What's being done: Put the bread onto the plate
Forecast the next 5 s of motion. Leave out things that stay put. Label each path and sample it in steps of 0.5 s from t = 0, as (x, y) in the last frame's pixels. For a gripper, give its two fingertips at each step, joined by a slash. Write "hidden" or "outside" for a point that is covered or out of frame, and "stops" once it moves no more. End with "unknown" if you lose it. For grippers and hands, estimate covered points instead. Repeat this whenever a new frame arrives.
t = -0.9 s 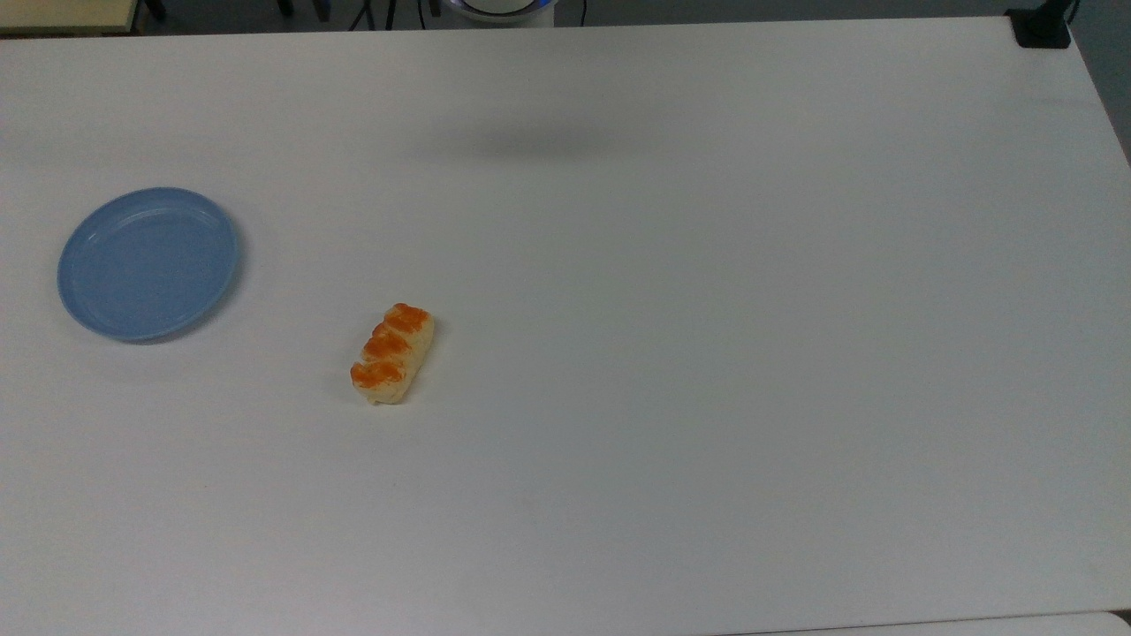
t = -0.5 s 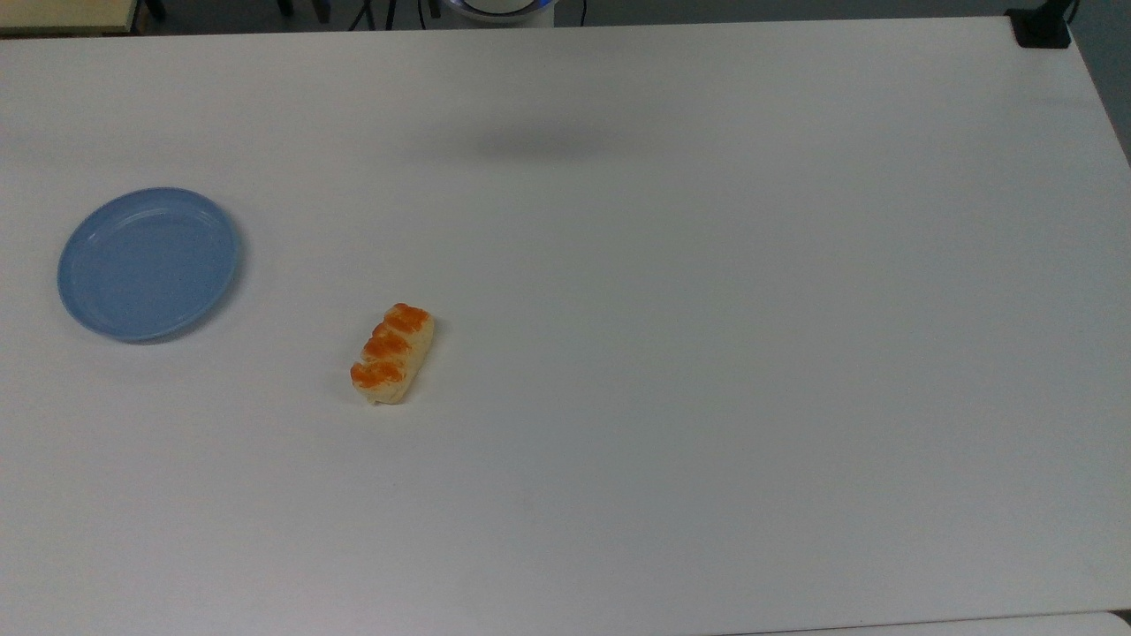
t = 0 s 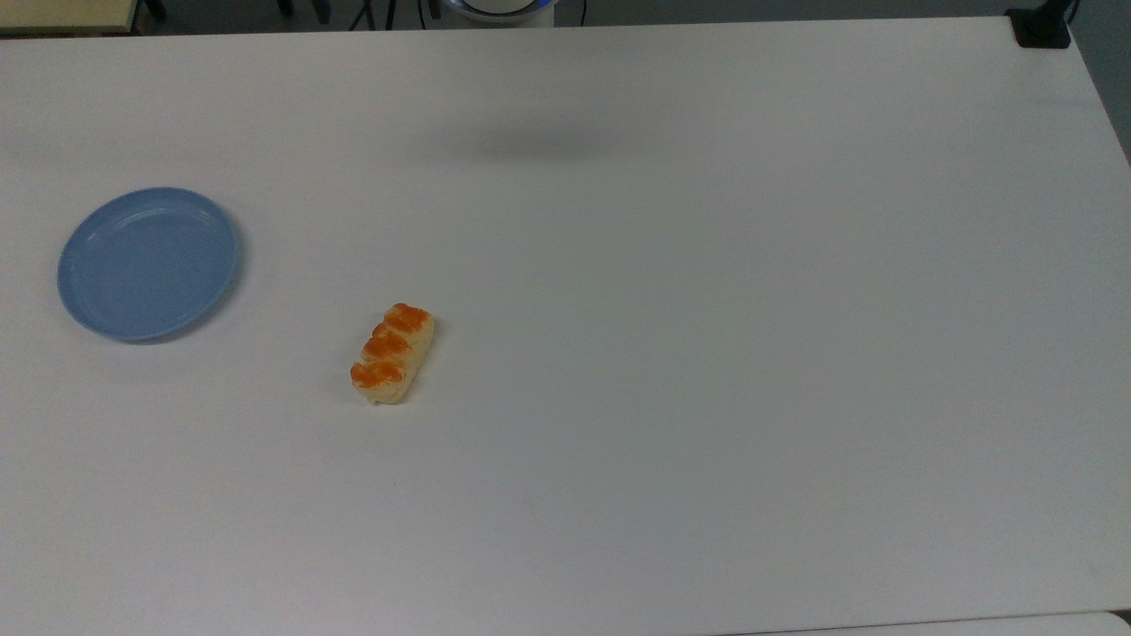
toasted bread: (394, 353) (394, 353) (394, 353) (394, 353) (394, 353) (394, 353) (391, 353) (346, 350) (239, 304) (157, 259) (152, 256)
gripper: (328, 14)/(428, 9) (328, 14)/(429, 9) (328, 20)/(428, 15) (327, 101)/(422, 102) (346, 223)/(427, 245) (366, 294)/(440, 321) (364, 316)/(433, 340) (376, 338)/(401, 347) (229, 274)/(258, 281) (147, 239)/(177, 238) (137, 242)/(169, 241)

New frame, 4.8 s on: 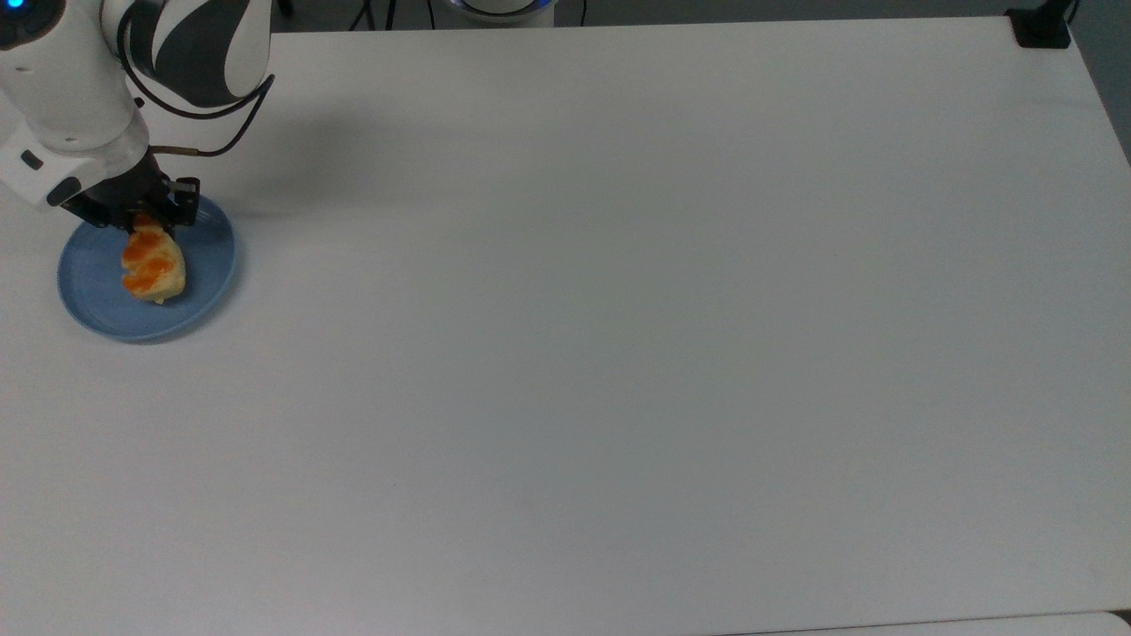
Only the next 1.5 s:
gripper: (141, 239)/(171, 238) (111, 238)/(180, 237) (113, 177)/(193, 202) (211, 32)/(300, 59)

